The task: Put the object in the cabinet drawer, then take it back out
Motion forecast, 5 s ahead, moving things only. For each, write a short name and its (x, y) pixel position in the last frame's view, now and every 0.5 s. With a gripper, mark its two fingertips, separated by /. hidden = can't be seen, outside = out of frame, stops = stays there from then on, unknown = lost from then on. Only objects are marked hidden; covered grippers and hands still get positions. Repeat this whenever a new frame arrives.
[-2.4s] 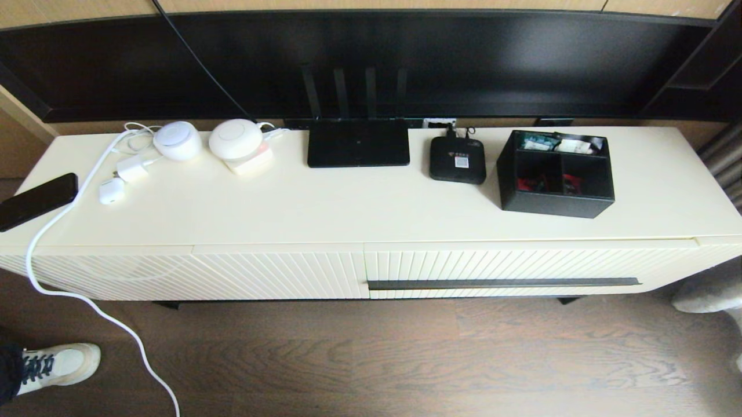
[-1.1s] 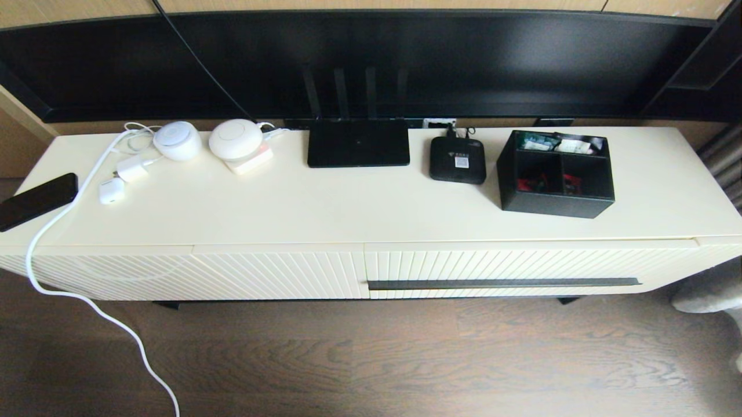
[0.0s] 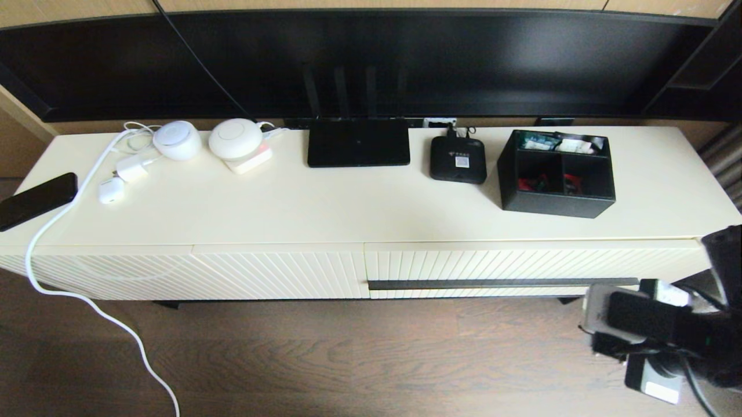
cream cabinet drawer with black handle: (518, 253) (518, 253) (518, 253) (518, 253) (518, 253) (518, 253) (518, 253) (518, 253) (523, 265) (527, 278) (525, 273)
robot's right gripper: (583, 321)/(583, 320) (543, 352)/(543, 350) (522, 370)/(521, 335) (506, 368)/(503, 318) (494, 342)/(496, 293) (489, 336)/(492, 288) (484, 325)/(489, 279) (486, 335)/(490, 288) (497, 363)/(498, 311) (516, 395)/(513, 336) (532, 381)/(532, 320)

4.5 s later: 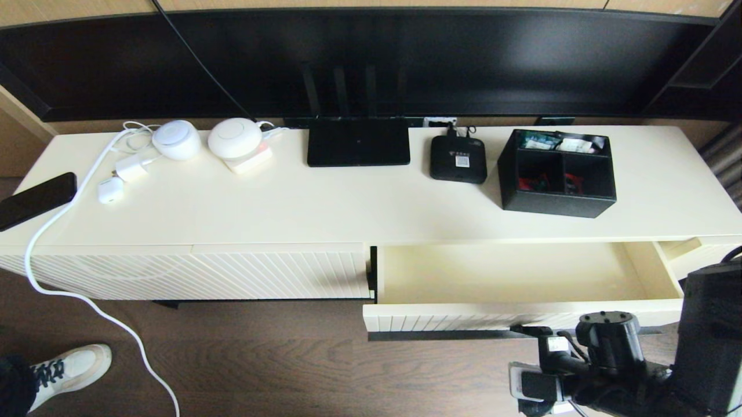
cream cabinet drawer with black handle: (527, 279) (525, 273) (525, 273) (525, 273) (525, 273) (525, 273) (525, 273) (526, 276) (529, 284) (533, 297) (539, 322)
robot's right gripper: (517, 395)/(513, 335) (534, 379)/(534, 321) (575, 345)/(576, 338) (631, 338)/(632, 336) (583, 299)/(584, 299) (548, 276)/(549, 276) (534, 269)/(535, 269) (546, 285)/(547, 285) (558, 310)/(559, 310) (565, 348)/(566, 348) (586, 386)/(587, 386)

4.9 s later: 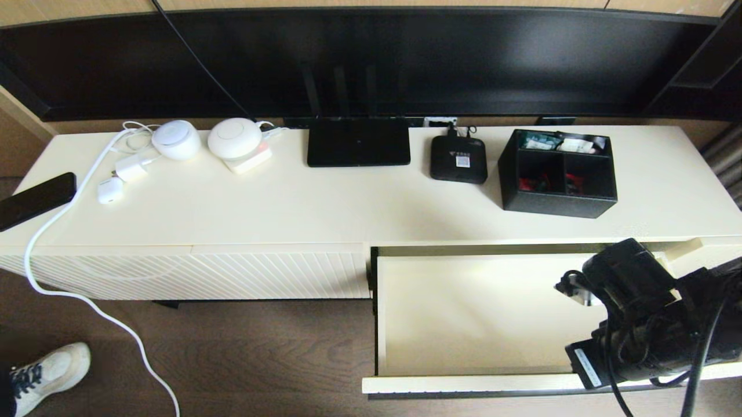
robot's right gripper: (582, 383)/(583, 383) (591, 387)/(592, 387) (605, 292)/(607, 292) (636, 208)/(637, 208) (607, 193)/(612, 193) (569, 186)/(614, 195) (547, 167)/(599, 185) (537, 165)/(591, 178) (528, 171)/(582, 178) (523, 174)/(577, 179) (523, 176)/(573, 181)

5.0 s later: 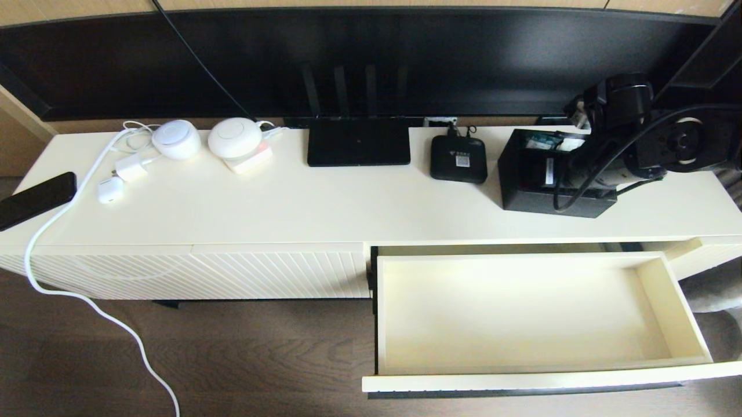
black organizer box: (556, 174) (556, 174) (563, 172) (575, 183) (590, 233) (586, 304) (561, 304) (550, 309) (540, 315) stops
robot's right gripper: (523, 176)/(573, 181) (544, 183)/(548, 183) (545, 184)/(548, 184) (564, 181)/(568, 181) (584, 247)/(588, 247) (573, 313)/(578, 313) (550, 307)/(554, 308) (542, 304)/(546, 304) (531, 321)/(535, 321) (517, 324)/(539, 323) (520, 309)/(564, 304)

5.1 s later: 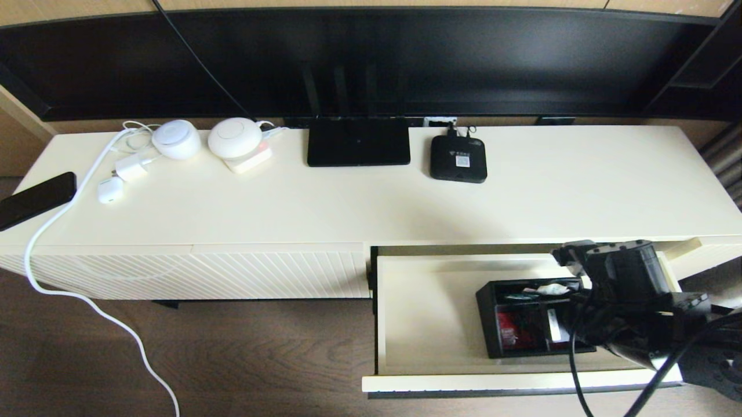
cream cabinet drawer with black handle: (539, 322) (539, 322) (539, 322) (539, 322) (539, 322) (539, 322) (539, 322) (533, 299) (527, 279) (523, 266) (520, 257)
black organizer box: (536, 317) (536, 317) (536, 317) (536, 317) (536, 317) (536, 317) (536, 317) (529, 291) (522, 266) (517, 247) (515, 235)
robot's right gripper: (524, 309)/(571, 303) (553, 319)/(614, 312) (617, 368)/(656, 353) outside outside outside (538, 396)/(538, 395) (522, 356)/(523, 355) (511, 319)/(512, 318) (505, 297)/(505, 296) (501, 278)/(502, 277)

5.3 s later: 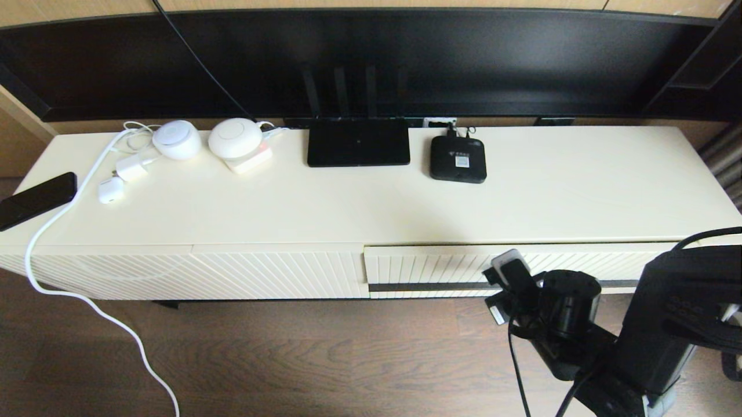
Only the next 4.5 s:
robot's right gripper: (496, 271)/(497, 271) (497, 267)/(498, 266) (529, 289)/(531, 289) (578, 303)/(579, 303) (662, 370)/(663, 369) (682, 408)/(683, 407) (635, 403)/(636, 402) (569, 369)/(570, 368) (538, 363)/(538, 356) (523, 370)/(523, 328)

